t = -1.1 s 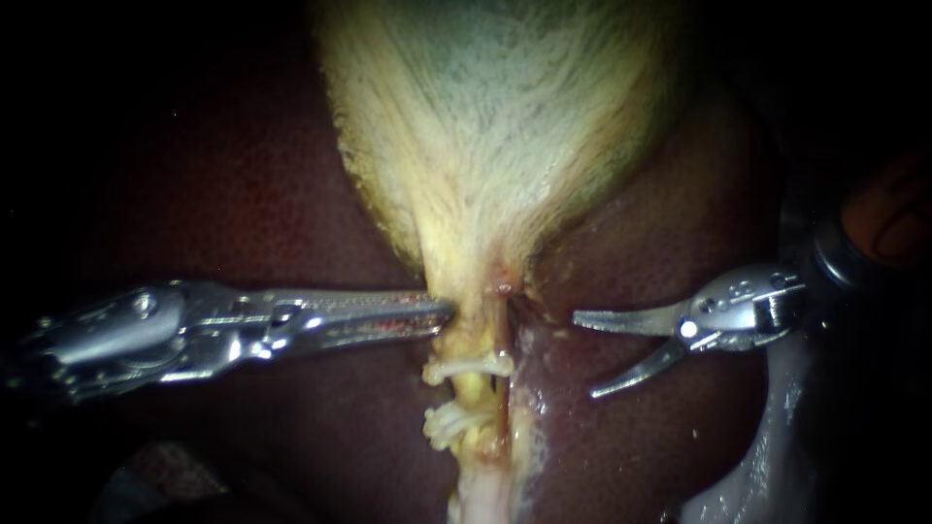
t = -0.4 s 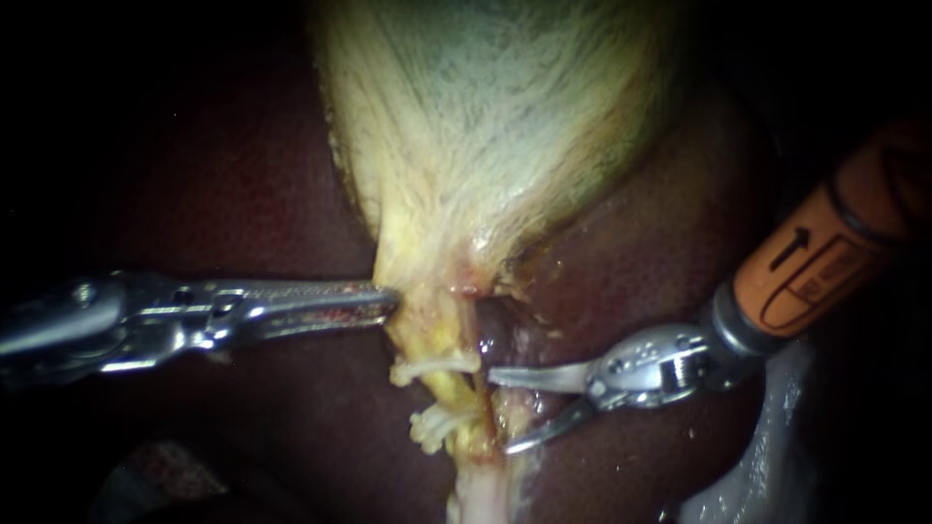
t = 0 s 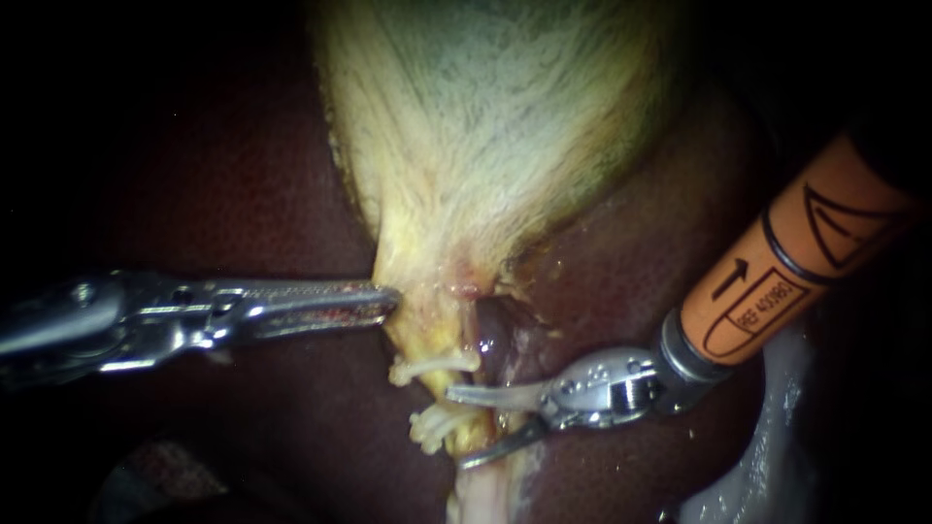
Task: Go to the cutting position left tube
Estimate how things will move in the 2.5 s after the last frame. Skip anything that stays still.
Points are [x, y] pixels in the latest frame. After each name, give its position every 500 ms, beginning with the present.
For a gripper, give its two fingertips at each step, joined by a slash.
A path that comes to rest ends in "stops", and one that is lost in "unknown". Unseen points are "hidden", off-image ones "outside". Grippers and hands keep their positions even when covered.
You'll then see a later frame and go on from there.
right gripper: [447, 393]/[459, 466] [453, 380]/[465, 450] [451, 372]/[459, 440] [428, 396]/[418, 443] [413, 419]/[400, 443] [403, 429]/[393, 438]

